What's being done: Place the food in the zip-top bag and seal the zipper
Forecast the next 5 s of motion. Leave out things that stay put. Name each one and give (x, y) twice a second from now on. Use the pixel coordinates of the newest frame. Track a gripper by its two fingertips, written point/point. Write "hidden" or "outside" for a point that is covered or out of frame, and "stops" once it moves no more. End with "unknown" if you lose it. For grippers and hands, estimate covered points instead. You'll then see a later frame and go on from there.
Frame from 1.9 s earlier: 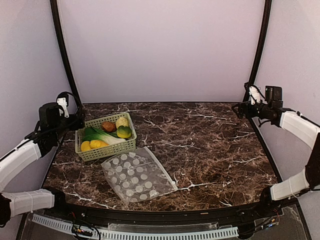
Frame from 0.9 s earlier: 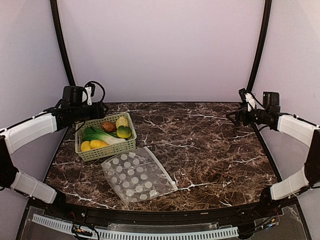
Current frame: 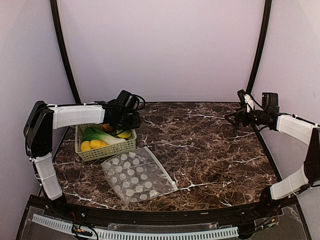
pale green plastic basket: (106, 136) (106, 136) (106, 136) (109, 136) (130, 132) (178, 136) (194, 145) (209, 154) stops
clear dotted zip-top bag: (137, 175) (137, 175) (137, 175) (137, 176) (139, 178) (141, 184) (141, 184) (141, 184) (139, 185) (138, 184) (141, 177)
long yellow-orange mango: (99, 145) (99, 145) (99, 145) (102, 143) (114, 134) hidden hidden (193, 148) stops
yellow lemon: (86, 146) (86, 146) (86, 146) (90, 144) (102, 133) hidden hidden (193, 139) stops
green and white bok choy: (103, 136) (103, 136) (103, 136) (106, 135) (129, 129) (171, 130) (190, 141) (206, 151) stops
dark green cucumber: (106, 133) (106, 133) (106, 133) (106, 133) hidden hidden hidden (209, 158) stops
brown potato: (109, 127) (109, 127) (109, 127) (110, 126) hidden hidden hidden (220, 155) stops
pale yellow cabbage: (122, 123) (122, 123) (122, 123) (122, 123) hidden (199, 137) (213, 153) (226, 167) stops
round green-yellow citrus: (124, 132) (124, 132) (124, 132) (127, 132) (140, 132) hidden hidden (210, 169) stops
robot's left gripper: (133, 124)/(138, 123) (133, 123)/(139, 122) (130, 124)/(137, 123) (134, 125)/(135, 125) (160, 128)/(162, 128) (203, 149)/(204, 150) (218, 173)/(218, 174) (191, 153)/(201, 164) (161, 169)/(175, 176) (152, 171)/(167, 176) (161, 154)/(173, 162)
robot's right gripper: (226, 117)/(236, 111) (226, 116)/(236, 109) (226, 116)/(236, 110) (226, 117)/(236, 110) (229, 115)/(240, 110) (236, 111)/(248, 107) (236, 111)/(249, 108) (236, 111)/(248, 108) (235, 111)/(245, 107) stops

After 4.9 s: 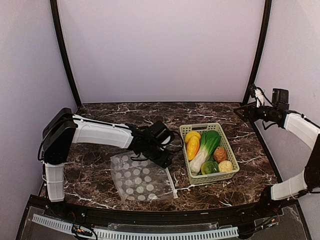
clear dotted zip-top bag: (142, 176) (136, 177) (126, 176) (121, 175) (121, 175) (121, 175) (121, 175) (120, 175) (120, 174) (127, 163) (139, 150)
robot's left gripper: (159, 156)/(171, 164) (150, 168)/(163, 174) (113, 169)/(127, 178) (140, 140)/(154, 149) (147, 157)/(155, 163) (145, 164)/(151, 168) (145, 167)/(149, 170) (143, 168)/(146, 170) (142, 171)/(143, 171) (154, 154)/(154, 154) (157, 125)/(157, 125)
robot's right gripper: (235, 110)/(245, 106) (234, 110)/(245, 106) (234, 111)/(244, 106) (234, 111)/(244, 106) (234, 111)/(244, 106) (234, 111)/(244, 106) (233, 112)/(243, 108) (233, 113)/(242, 109) (233, 114)/(242, 110) (228, 108)/(237, 104) (182, 111)/(188, 109)

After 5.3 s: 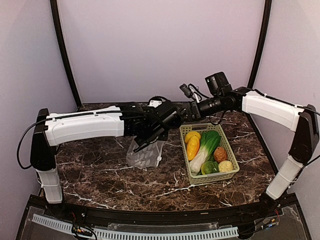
clear dotted zip-top bag: (146, 145) (150, 142) (153, 139) (156, 137) (158, 134) (159, 129) (158, 126) (154, 124) (150, 122) (137, 123) (151, 132)
robot's left gripper: (156, 126)/(156, 126) (158, 122)/(158, 122) (151, 122)/(168, 122) (156, 123)/(173, 123) (159, 127)/(172, 127) (156, 127)/(165, 127) (157, 122)/(157, 122) (147, 111)/(147, 111) (149, 115)/(149, 115) (133, 118)/(133, 118) (156, 134)/(156, 134)
robot's right gripper: (172, 118)/(180, 118) (163, 126)/(170, 127) (164, 123)/(164, 123) (166, 120)/(166, 120) (168, 119)/(168, 119) (169, 115)/(169, 115) (171, 117)/(171, 117) (178, 114)/(178, 114) (168, 111)/(172, 111) (202, 125)/(203, 121) (197, 140)/(202, 137)

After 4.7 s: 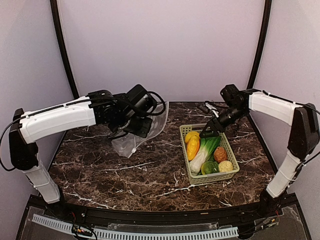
clear dotted zip-top bag: (141, 130) (157, 134) (158, 133) (159, 133) (160, 133) (163, 130) (162, 129) (161, 130) (153, 125) (156, 132) (158, 134)
long yellow-orange mango: (193, 148) (193, 148) (192, 148) (192, 139) (191, 104) (181, 108) (169, 124) (158, 136) (150, 135) (150, 141) (151, 143)
robot's left gripper: (144, 126)/(144, 126) (159, 132)/(159, 132) (160, 130)/(160, 130) (161, 130)/(161, 130) (164, 129)/(164, 129) (168, 124)/(168, 124) (168, 119)/(168, 119) (164, 123)/(164, 123) (148, 115)/(148, 115) (158, 129)/(158, 129) (160, 128)/(160, 128)
robot's right gripper: (200, 136)/(203, 132) (195, 139)/(200, 137) (190, 143)/(195, 142) (193, 133)/(196, 132) (195, 98)/(196, 96) (183, 104)/(186, 101) (174, 114)/(179, 110) (180, 105)/(184, 103) (214, 109)/(218, 106) (216, 131)/(222, 127) (215, 141)/(221, 138)

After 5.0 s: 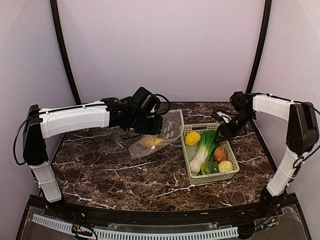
clear dotted zip-top bag: (158, 134) (157, 134) (156, 135) (156, 135) (155, 135) (154, 134) (154, 134) (156, 133) (161, 132) (165, 130) (162, 128)
long yellow-orange mango: (151, 143) (151, 143) (151, 143) (151, 143) (151, 143) (150, 143) (150, 143) (151, 142) (158, 142) (164, 139) (164, 137)
green and white bok choy: (206, 151) (204, 150) (203, 150) (203, 150) (203, 150) (201, 151) (199, 146) (198, 120) (191, 89) (177, 90) (169, 96)
dark green cucumber: (209, 158) (209, 158) (209, 158) (209, 158) (209, 158) (207, 158) (202, 158) (198, 156) stops
brown potato: (220, 155) (220, 155) (220, 155) (220, 155) (220, 155) (218, 155) (216, 155) (214, 152) stops
robot's left gripper: (160, 128)/(160, 128) (158, 130)/(158, 130) (157, 130)/(157, 130) (157, 130)/(157, 130) (154, 132)/(154, 132) (154, 131)/(154, 131) (154, 131)/(154, 131) (155, 129)/(155, 129) (161, 126)/(161, 126) (165, 119)/(165, 119) (156, 123)/(156, 123)
robot's right gripper: (215, 142)/(221, 139) (206, 141)/(213, 139) (203, 138)/(211, 137) (205, 133)/(214, 135) (199, 138)/(214, 143) (196, 139)/(207, 144) (198, 138)/(200, 139) (200, 110)/(201, 110) (197, 72)/(197, 72) (179, 75)/(179, 75) (172, 85)/(172, 84)

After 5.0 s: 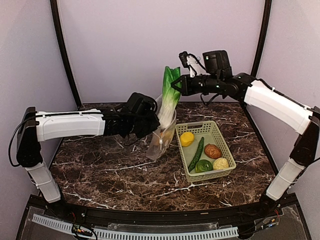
clear dotted zip-top bag: (162, 127) (158, 127) (158, 125) (154, 128) (149, 131) (153, 131) (152, 133) (149, 136) (150, 139) (147, 140) (147, 141)
long yellow-orange mango: (163, 137) (155, 137) (153, 135) (148, 139) (140, 140) (146, 142) (144, 142) (139, 143) (143, 141) stops
green and white bok choy: (169, 97) (174, 94) (167, 101) (170, 102) (165, 110) (168, 108) (165, 118) (169, 137) (168, 145) (163, 151) (163, 152)
robot's left gripper: (156, 123)/(156, 123) (156, 116)/(156, 116) (157, 113)/(157, 113) (155, 114)/(155, 114) (156, 113)/(156, 113) (158, 117)/(158, 117) (158, 116)/(158, 116) (156, 116)/(156, 116) (157, 119)/(157, 119) (155, 124)/(155, 124) (154, 128)/(154, 128)
robot's right gripper: (172, 85)/(172, 84) (176, 81)/(177, 80) (167, 88)/(167, 88) (168, 97)/(168, 97) (169, 98)/(170, 99) (171, 98)/(171, 99) (164, 113)/(172, 115) (180, 95)/(187, 95) (178, 132)/(180, 122) (178, 159)/(178, 141) (171, 150)/(172, 140)

